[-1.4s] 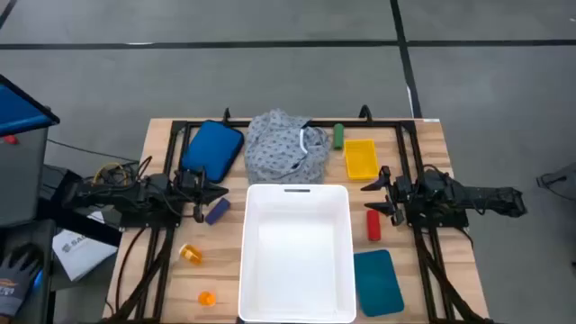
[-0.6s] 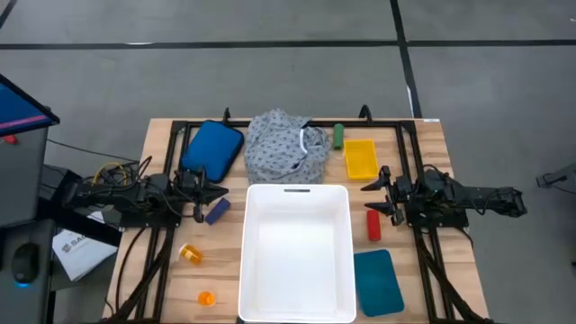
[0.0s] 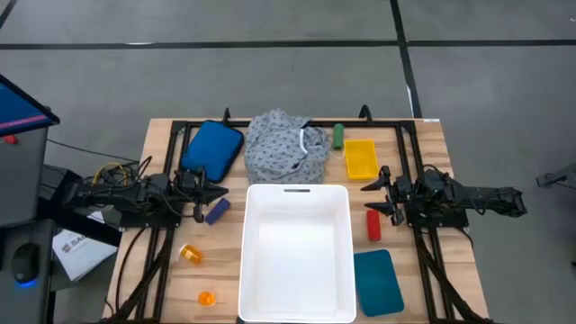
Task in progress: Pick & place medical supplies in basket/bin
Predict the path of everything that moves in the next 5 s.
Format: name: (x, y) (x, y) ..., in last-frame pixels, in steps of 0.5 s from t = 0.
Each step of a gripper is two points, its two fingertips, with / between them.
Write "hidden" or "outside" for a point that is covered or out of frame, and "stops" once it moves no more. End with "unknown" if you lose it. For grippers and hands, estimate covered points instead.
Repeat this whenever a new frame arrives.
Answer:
robot's left gripper: (229, 191)/(229, 192) (228, 187)/(228, 187) (227, 184)/(227, 184) (229, 188)/(229, 188) (231, 189)/(231, 189) (231, 190)/(231, 191) (229, 188)/(229, 191) (227, 185)/(227, 185) (226, 179)/(226, 180) stops
robot's right gripper: (364, 204)/(361, 190) (364, 204)/(361, 190) (364, 204)/(361, 190) (364, 204)/(361, 190) (364, 204)/(361, 190) (364, 204)/(361, 190) (364, 204)/(361, 190) (364, 204)/(361, 190) (363, 201)/(361, 187) (363, 198)/(361, 185) (362, 190)/(362, 178)

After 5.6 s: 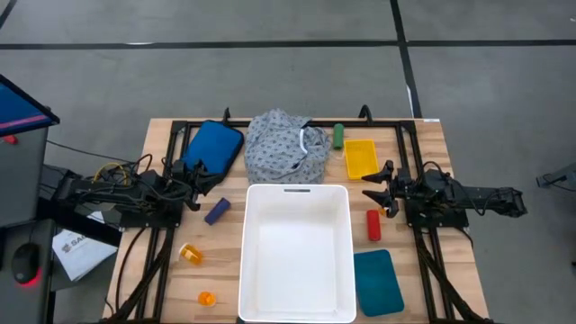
robot's left gripper: (224, 176)/(224, 176) (224, 176)/(224, 176) (224, 176)/(224, 176) (224, 176)/(224, 176) (224, 176)/(224, 177) (223, 177)/(223, 178) (220, 179)/(219, 180) (213, 143)/(215, 151) (205, 161)/(211, 174) (195, 201)/(203, 210) (208, 205)/(216, 214)
robot's right gripper: (362, 191)/(362, 178) (362, 188)/(362, 175) (363, 186)/(362, 175) (365, 176)/(365, 167) (371, 172)/(369, 163) (372, 170)/(370, 162) (383, 167)/(378, 158) (395, 154)/(391, 145) (400, 150)/(395, 142) (405, 148)/(399, 141) (410, 145)/(404, 137)

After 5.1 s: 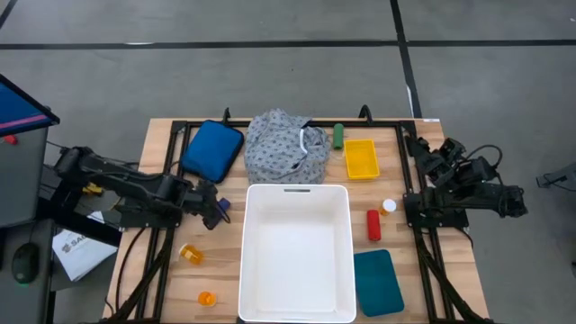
dark blue bandage roll: (217, 212) hidden hidden (222, 185) (235, 166) (263, 178) (281, 184) (282, 183) (284, 181) stops
robot's left gripper: (209, 206)/(218, 215) (212, 207)/(221, 216) (215, 207)/(221, 211) (222, 183)/(228, 186) (233, 149)/(236, 153) (273, 182)/(274, 190) (287, 183)/(287, 193) (287, 178)/(288, 188) stops
robot's right gripper: (412, 145)/(405, 137) (412, 145)/(406, 137) (412, 145)/(405, 137) (412, 145)/(405, 137) (400, 149)/(396, 138) (379, 166)/(376, 151) (344, 186)/(337, 169) (311, 194)/(304, 178) (302, 190)/(296, 173) (305, 183)/(300, 167) (306, 185)/(301, 168)

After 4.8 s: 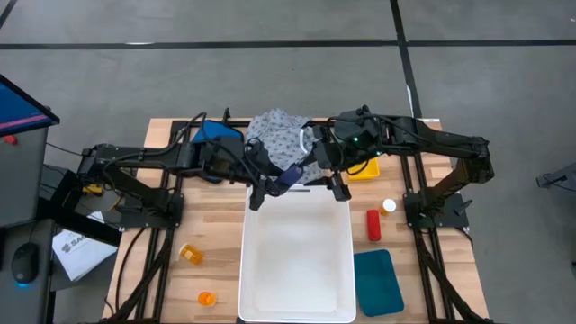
dark blue bandage roll: (286, 180) (287, 177) (286, 176) (287, 176) (288, 175) (289, 175) (292, 173) (313, 177) (350, 203) (373, 246) (388, 286)
robot's left gripper: (289, 176)/(289, 185) (288, 175)/(289, 184) (288, 174)/(289, 183) (288, 174)/(289, 184) (289, 174)/(290, 183) (290, 174)/(290, 183) (286, 174)/(287, 184) (261, 166)/(262, 176) (234, 142)/(236, 152) (235, 143)/(237, 154) (237, 134)/(239, 145)
robot's right gripper: (305, 186)/(300, 169) (305, 184)/(300, 167) (303, 186)/(298, 169) (305, 187)/(299, 170) (305, 184)/(300, 167) (302, 179)/(300, 169) (303, 174)/(302, 173) (320, 168)/(320, 167) (368, 207)/(368, 207) (396, 251)/(396, 251) (409, 290)/(409, 290)

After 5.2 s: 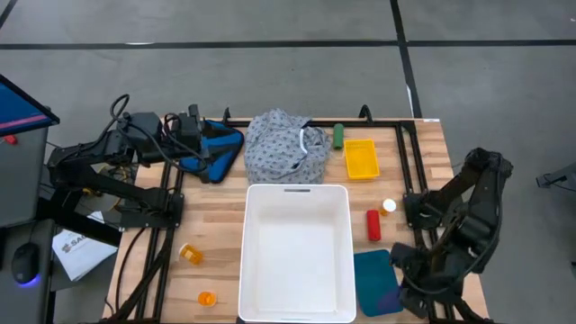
robot's right gripper: (402, 297)/(402, 297) (398, 291)/(398, 291) (391, 297)/(391, 297) (393, 299)/(393, 299) (393, 301)/(393, 301) (389, 300)/(389, 300) (387, 301)/(388, 299) (386, 302)/(388, 300) (384, 303)/(388, 297) (384, 307)/(390, 300) (385, 309)/(389, 303)

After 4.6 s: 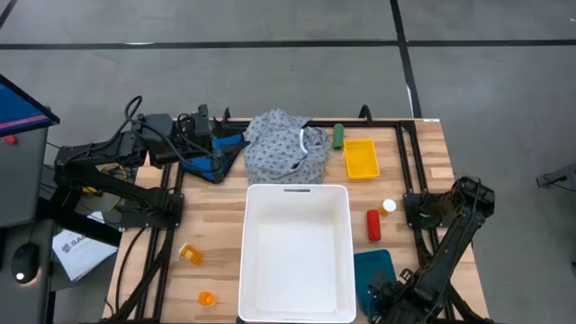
robot's right gripper: (384, 309)/(389, 302) (384, 309)/(388, 303) (385, 310)/(389, 304) (388, 267)/(394, 263) (381, 235)/(389, 233) (372, 226)/(385, 227) (370, 219)/(384, 221) (367, 229)/(381, 230) (368, 237)/(382, 238) stops

